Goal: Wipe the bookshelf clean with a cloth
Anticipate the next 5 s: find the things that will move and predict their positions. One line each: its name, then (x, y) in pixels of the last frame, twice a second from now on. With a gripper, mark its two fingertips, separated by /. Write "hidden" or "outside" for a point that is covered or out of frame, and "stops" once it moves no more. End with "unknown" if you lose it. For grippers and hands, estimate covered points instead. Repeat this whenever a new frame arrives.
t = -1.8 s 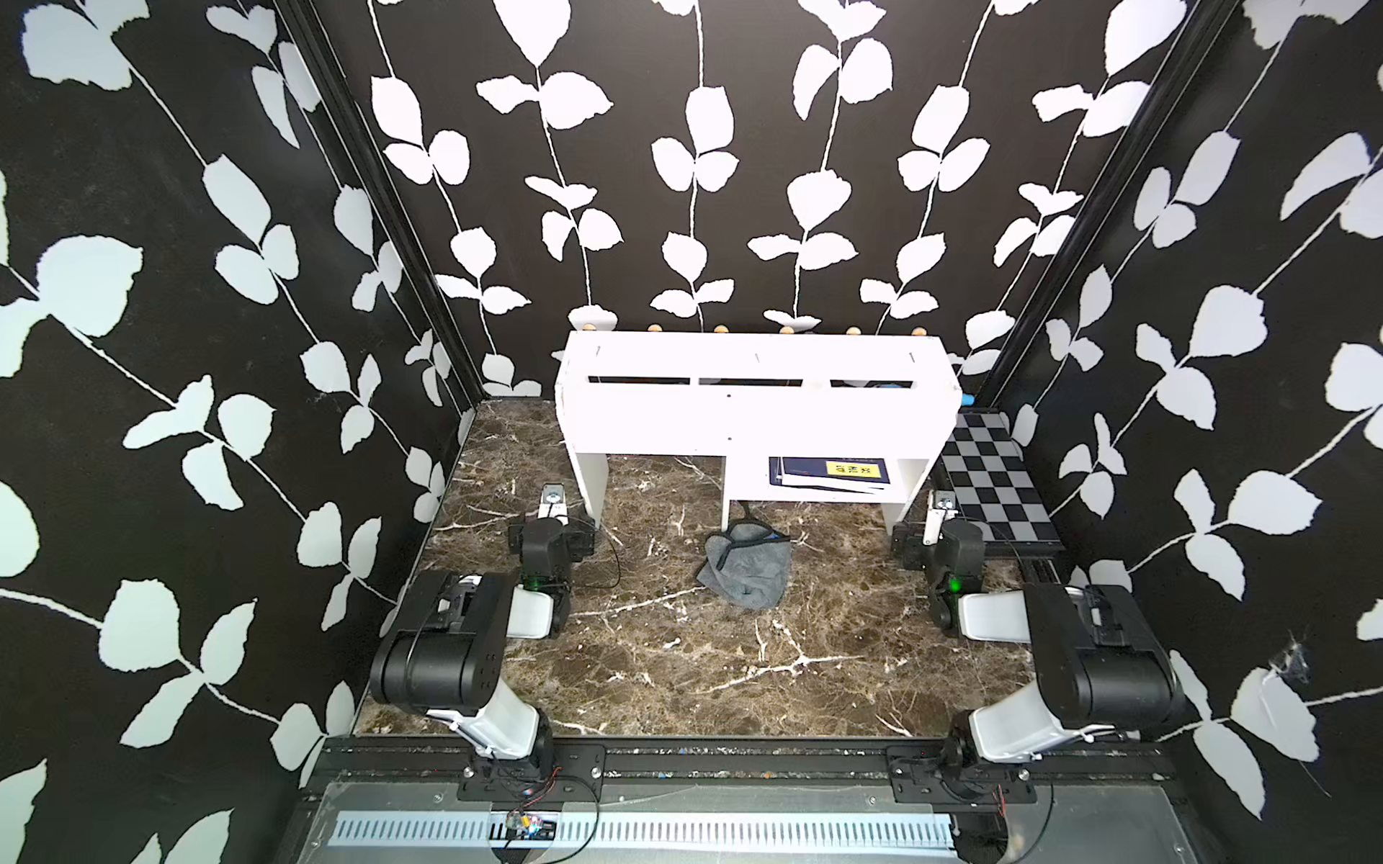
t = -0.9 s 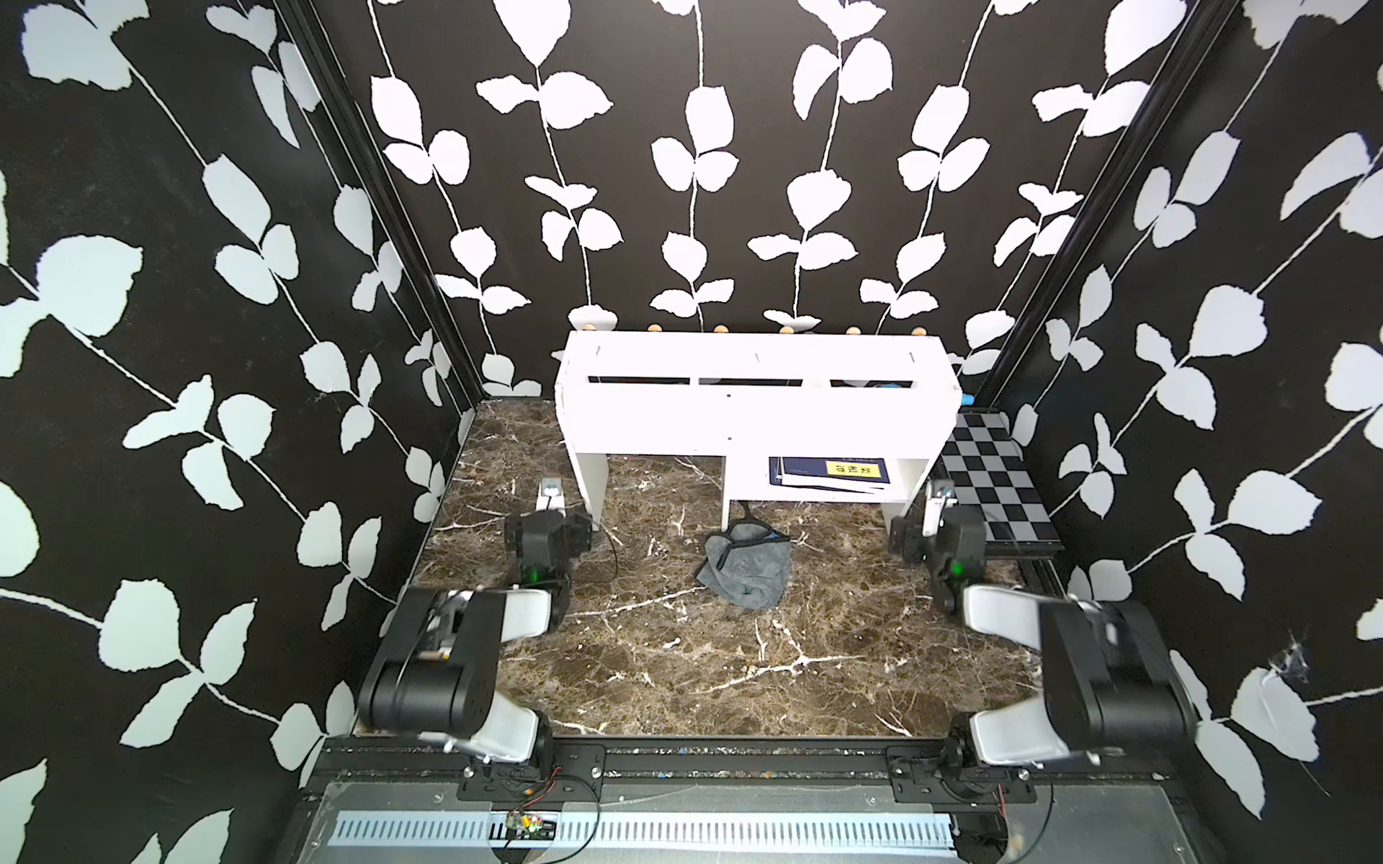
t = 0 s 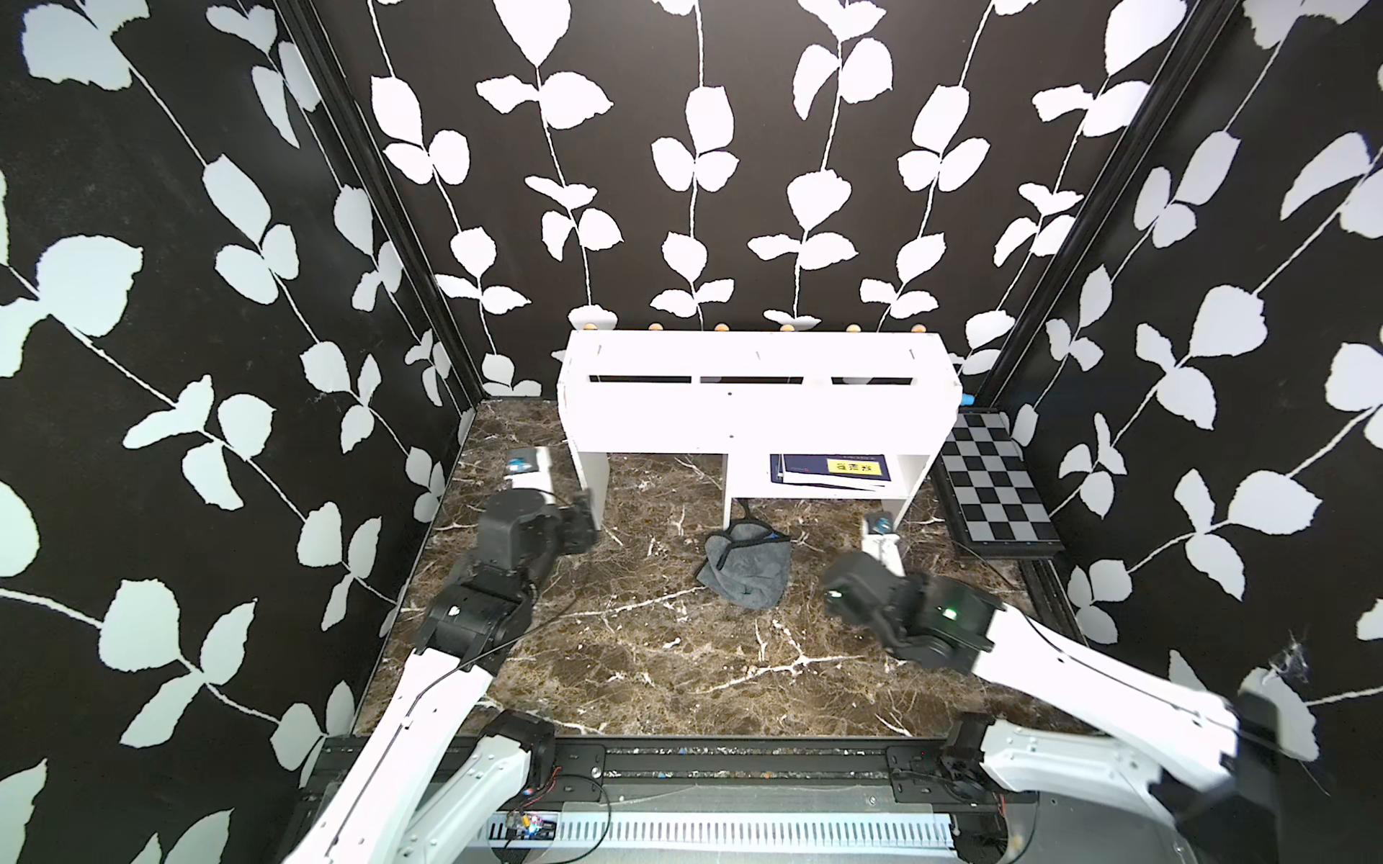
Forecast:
grey and blue cloth: (746, 564) (746, 564) (746, 564) (750, 568) (787, 551) (838, 542) (774, 527) (819, 525) (857, 522) (802, 516) (761, 516)
left gripper: (534, 503)/(592, 505) (592, 503)/(642, 514) (583, 495)/(635, 503) (559, 451)/(610, 455) (557, 404)/(599, 408) (573, 404)/(586, 404) (575, 404)/(586, 404) (577, 403)/(588, 403) (579, 402)/(590, 402) (575, 402)/(586, 402) (566, 402)/(577, 402)
right gripper: (823, 588)/(860, 557) (763, 568)/(793, 540) (726, 577)/(752, 542) (735, 570)/(749, 553) (784, 549)/(791, 542) (823, 536)/(832, 531) (758, 518)/(767, 514) (803, 514)/(812, 510) (839, 510)/(848, 508) (789, 505)/(797, 502) (755, 507)/(763, 502)

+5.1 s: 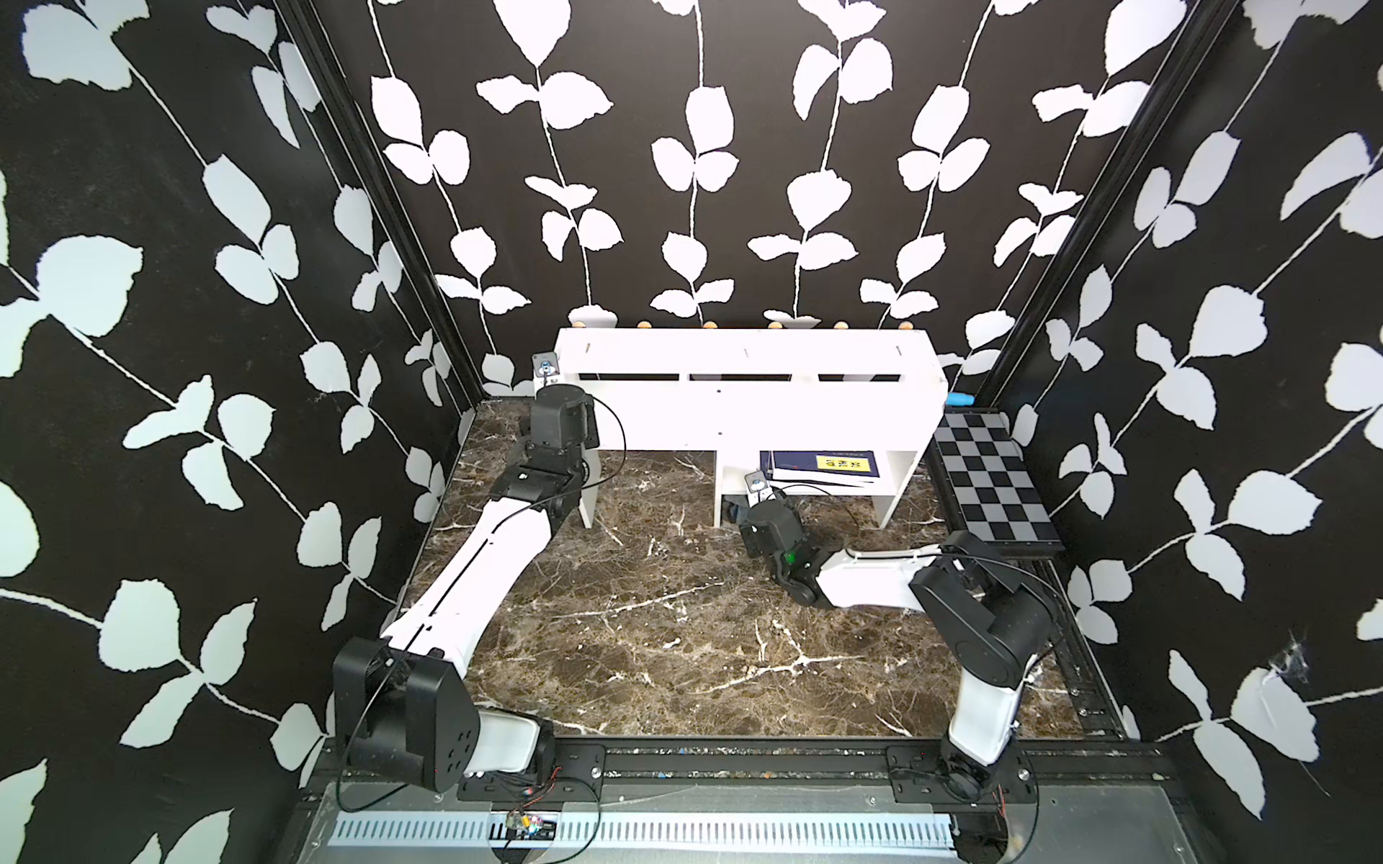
grey and blue cloth: (756, 516) (826, 518) (806, 518) (782, 518) (845, 518) (862, 512) (864, 488) (884, 482) (863, 486) (781, 487) (714, 514)
right gripper: (752, 508)/(761, 503) (811, 508)/(819, 505) (790, 509)/(798, 505) (769, 507)/(777, 504) (828, 505)/(836, 503) (847, 501)/(856, 499) (864, 488)/(873, 486) (884, 477)/(892, 475) (868, 479)/(876, 474) (787, 477)/(794, 471) (719, 508)/(726, 502)

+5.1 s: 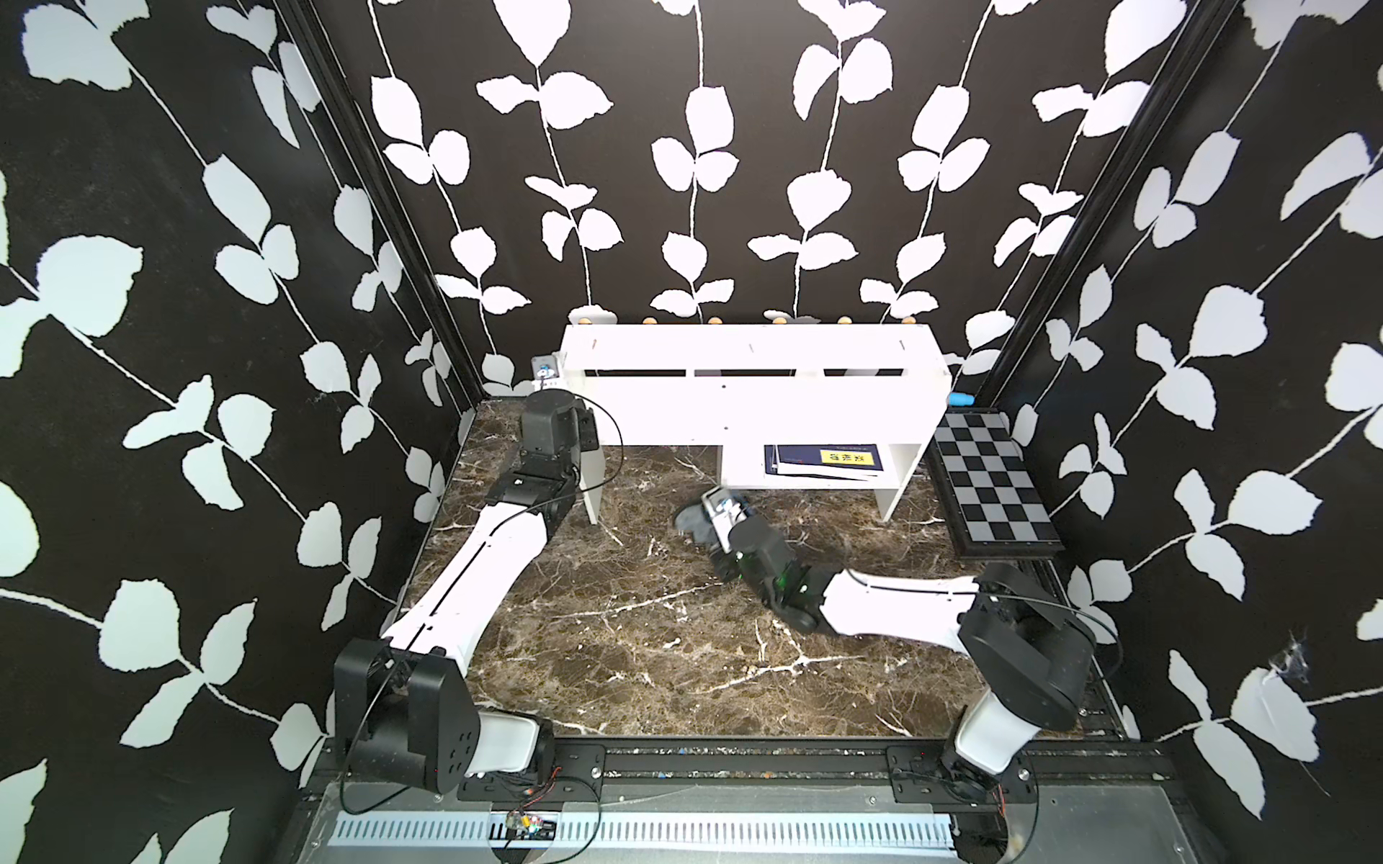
grey and blue cloth: (705, 525) (650, 501) (670, 516) (689, 542) (690, 542) (693, 542) (706, 534) (694, 527) (684, 512) (675, 492) (666, 502)
white bookshelf: (752, 410) (752, 410) (752, 410) (752, 410) (749, 408) (741, 401) (739, 398) (780, 423) (748, 422) stops
left gripper: (564, 402)/(579, 402) (536, 423)/(590, 417) (512, 492)/(570, 486) (589, 531)/(634, 534) (648, 540)/(680, 556) (668, 540)/(693, 559) (689, 537)/(699, 546) (678, 518)/(685, 525) (677, 498)/(685, 503) (667, 481)/(676, 486) (652, 509)/(661, 513)
right gripper: (709, 523)/(715, 516) (655, 497)/(661, 490) (666, 531)/(687, 501) (809, 458)/(852, 443) (894, 407)/(933, 406) (904, 410)/(921, 410) (907, 410)/(920, 410) (959, 413)/(970, 413) (926, 419)/(936, 419) stops

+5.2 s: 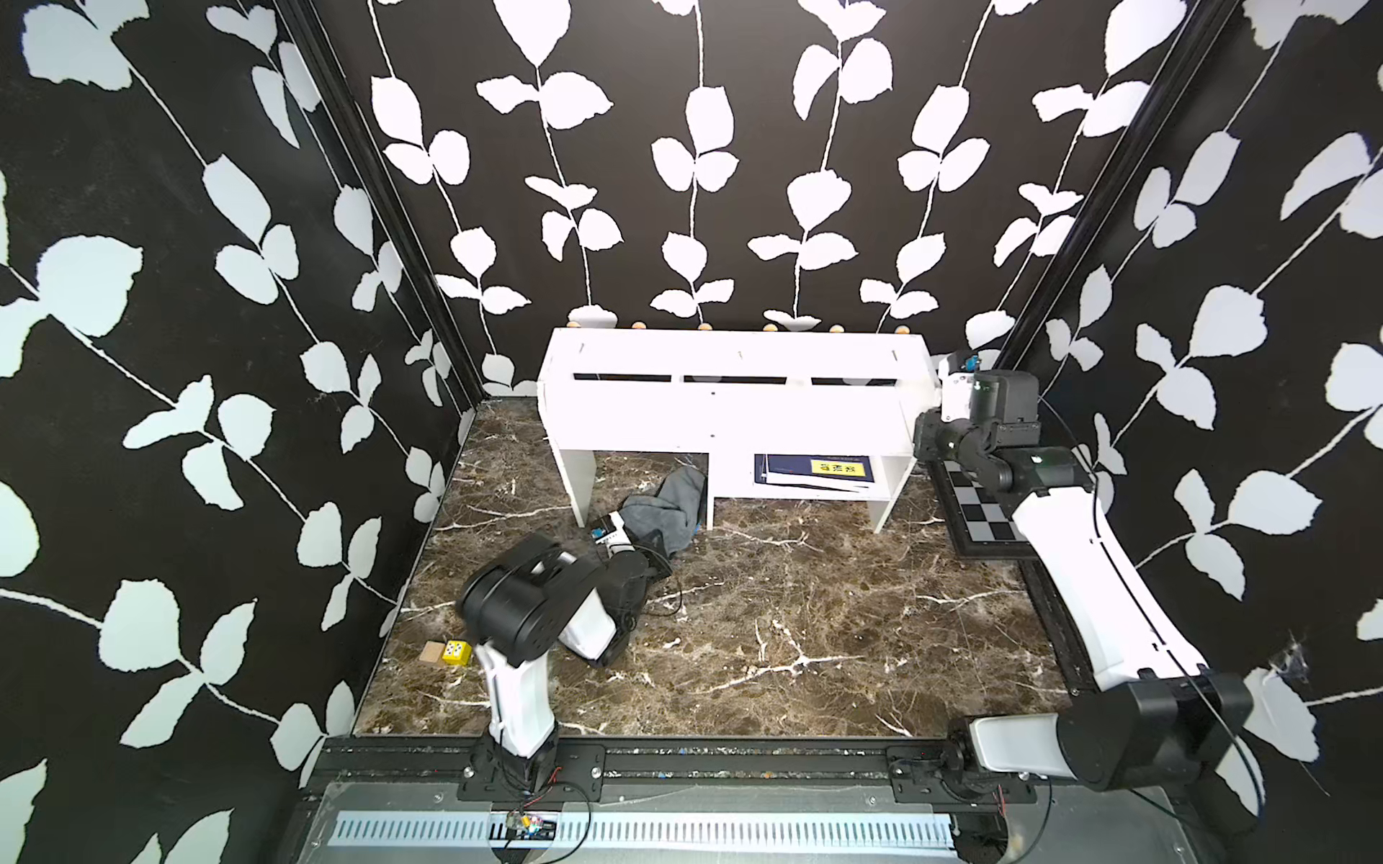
grey and blue cloth: (661, 514) (668, 509) (675, 505) (682, 502) (688, 501) (698, 510) (705, 518) (705, 518) (687, 520) (649, 498) (635, 500)
left gripper: (646, 531)/(655, 536) (659, 516)/(668, 520) (671, 500)/(679, 504) (675, 483)/(684, 487) (680, 478)/(688, 483) (689, 493)/(698, 497) (696, 505)/(705, 509) (693, 506)/(701, 510) (670, 517)/(679, 521) (631, 488)/(640, 490) (615, 489)/(624, 490)

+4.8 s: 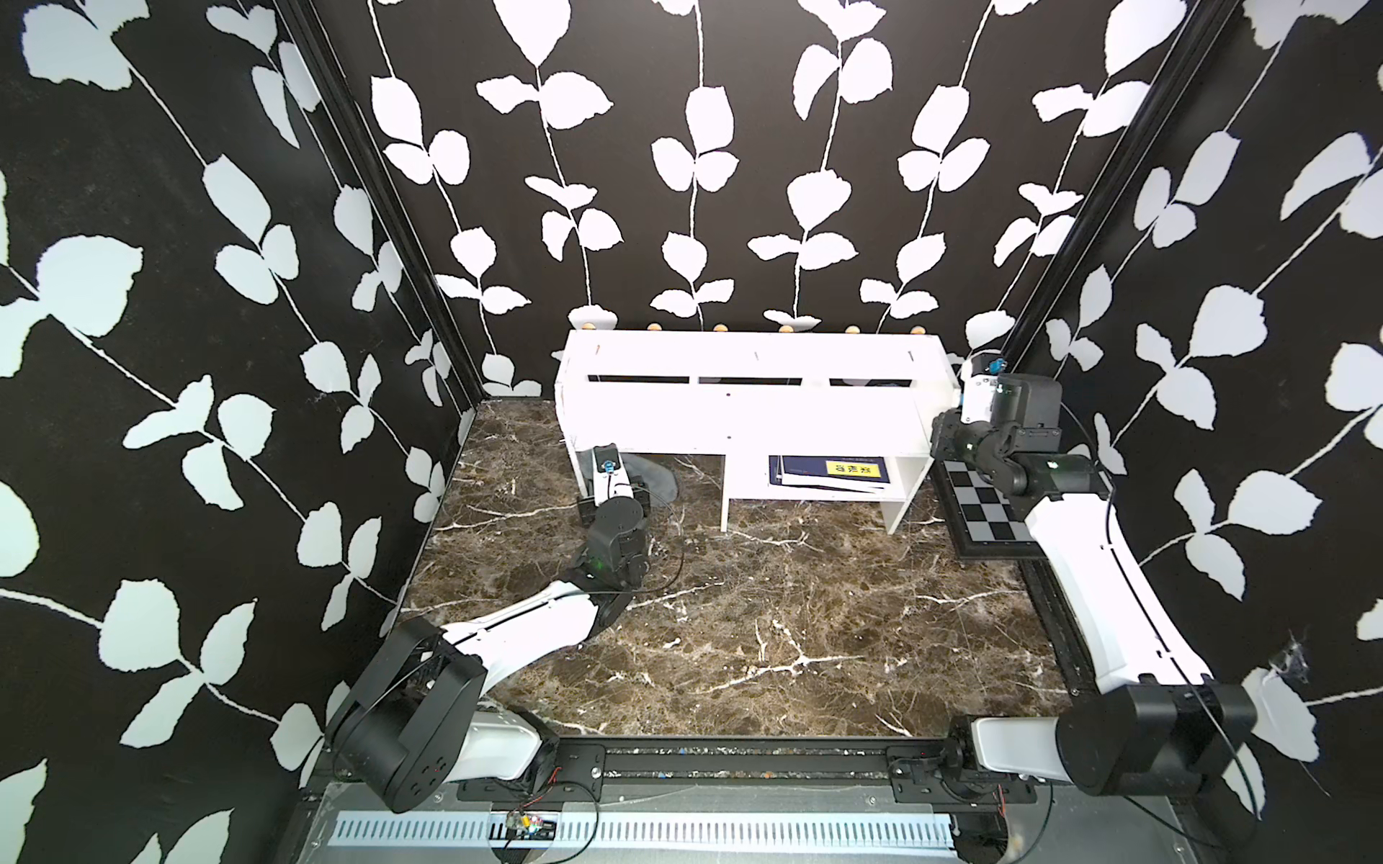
grey and blue cloth: (640, 488) (629, 518) (629, 482) (631, 506) (659, 495) (679, 487) (695, 499) (707, 520) (704, 525) (678, 506) (665, 504)
left gripper: (618, 477)/(627, 480) (612, 505)/(620, 505) (612, 480)/(620, 480) (617, 501)/(625, 501) (639, 490)/(647, 492) (658, 481)/(666, 485) (676, 492)/(685, 496) (695, 511)/(704, 515) (692, 513)/(701, 517) (663, 500)/(672, 504) (649, 502)/(657, 506)

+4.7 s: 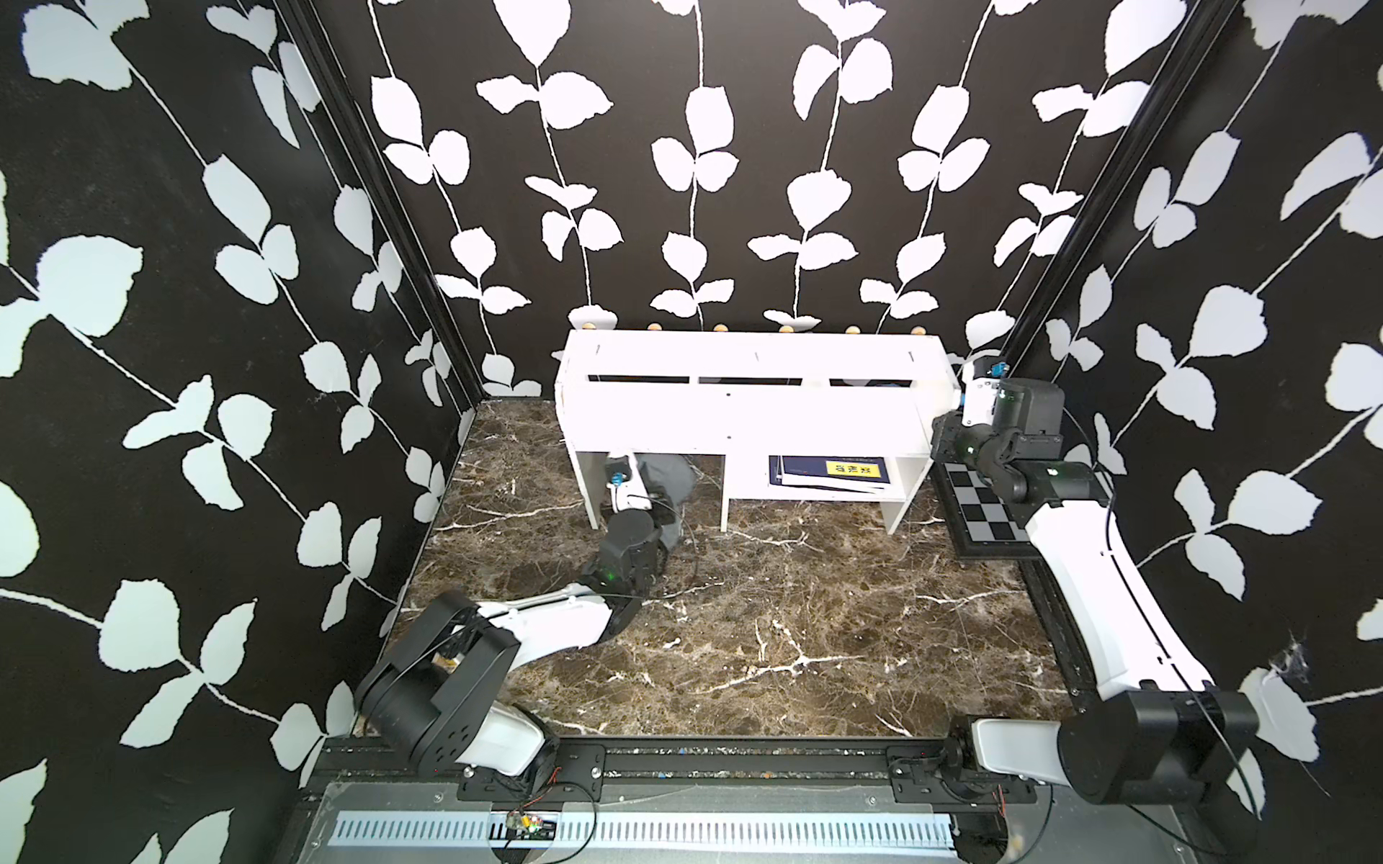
grey and blue cloth: (661, 492) (668, 512) (675, 532) (713, 569) (715, 582) (714, 586) (719, 588) (757, 543) (857, 394) (860, 407) (864, 421)
left gripper: (644, 490)/(653, 495) (652, 509)/(660, 513) (660, 528)/(668, 532) (704, 556)/(711, 562) (662, 546)/(692, 570) (596, 478)/(639, 495) (546, 414)/(591, 419) (554, 414)/(583, 417) stops
right gripper: (936, 423)/(947, 423) (935, 430)/(962, 435) (934, 437)/(978, 447) (870, 534)/(914, 525) (758, 583)/(779, 550) (721, 591)/(733, 565) (710, 587)/(719, 575) (756, 538)/(763, 531) (877, 416)/(885, 410) (873, 410)/(882, 405) (869, 405)/(878, 400)

